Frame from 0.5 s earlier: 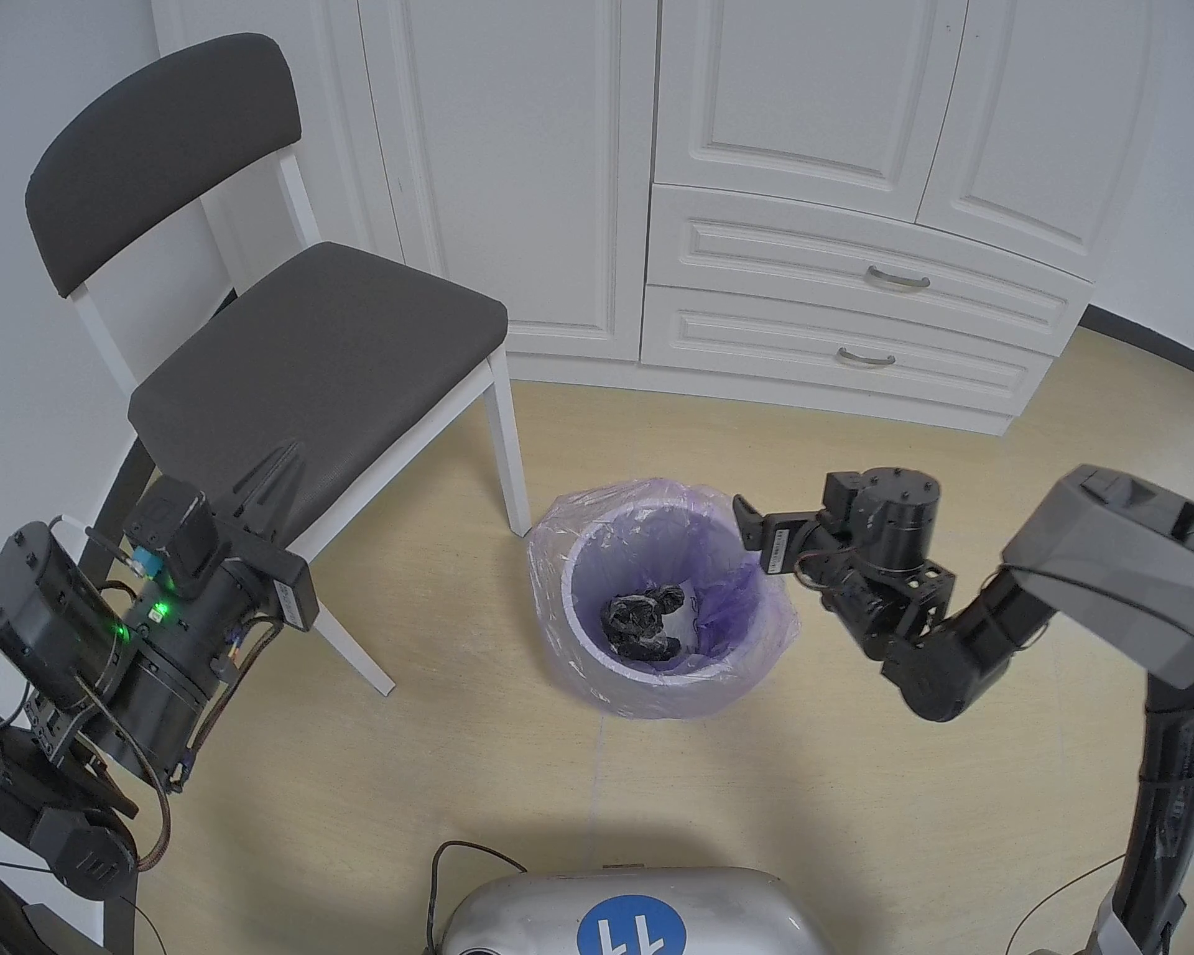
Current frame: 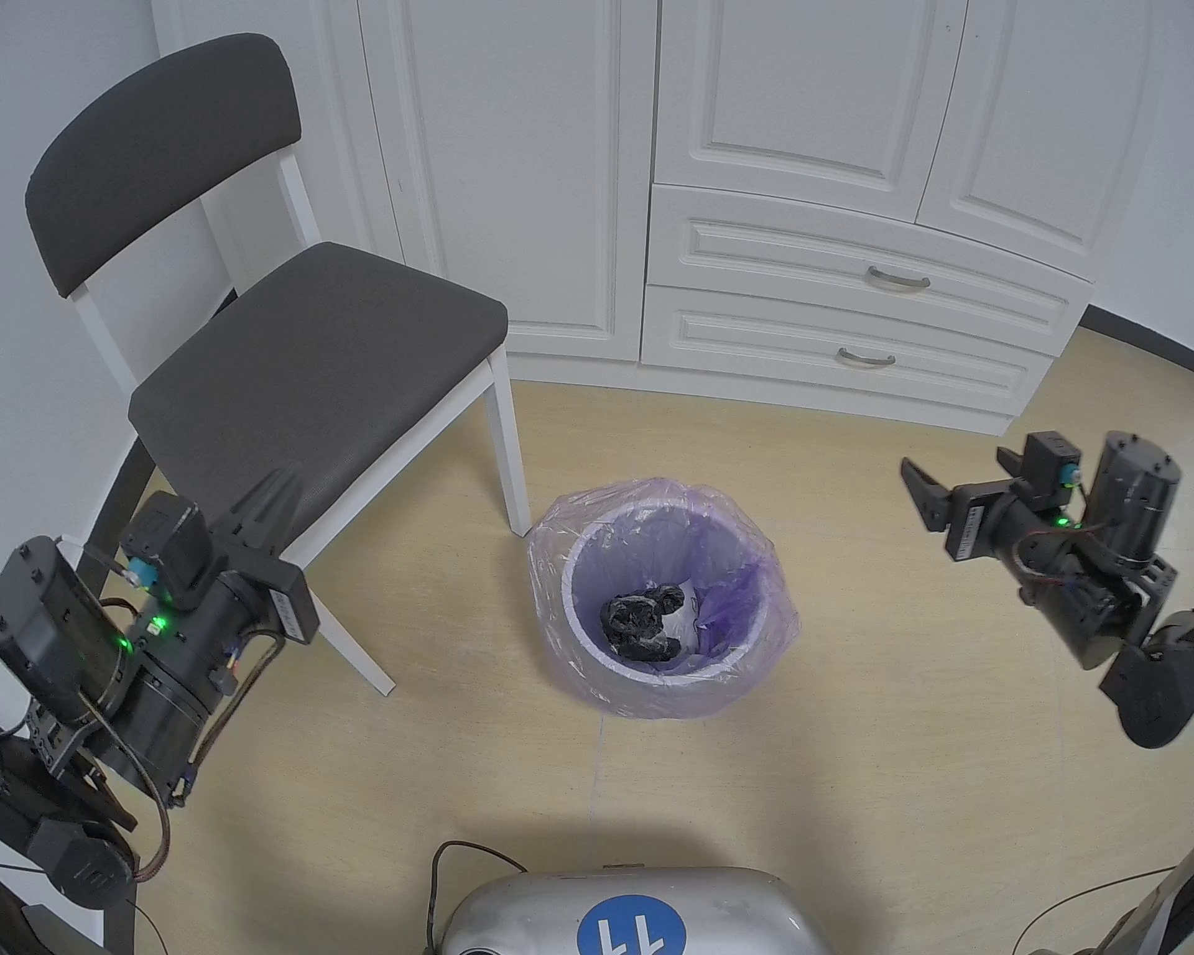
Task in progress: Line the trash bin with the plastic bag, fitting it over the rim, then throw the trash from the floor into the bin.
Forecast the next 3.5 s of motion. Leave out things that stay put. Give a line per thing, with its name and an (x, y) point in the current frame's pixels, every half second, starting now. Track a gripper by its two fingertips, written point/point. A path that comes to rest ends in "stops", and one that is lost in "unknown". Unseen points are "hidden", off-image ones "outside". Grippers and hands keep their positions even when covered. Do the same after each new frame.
robot's left gripper: (287, 470)/(294, 471) (140, 485)/(146, 487) outside (1, 765)/(5, 765) (37, 794)/(41, 794) (61, 803)/(66, 805) (84, 818)/(89, 821) (84, 818)/(89, 821)
robot's right gripper: (911, 464)/(1001, 454) (1151, 421)/outside outside (1172, 751)/outside (1113, 813)/(1182, 755) (1131, 793)/(1190, 757) (1119, 805)/(1183, 760) (1109, 816)/(1173, 772)

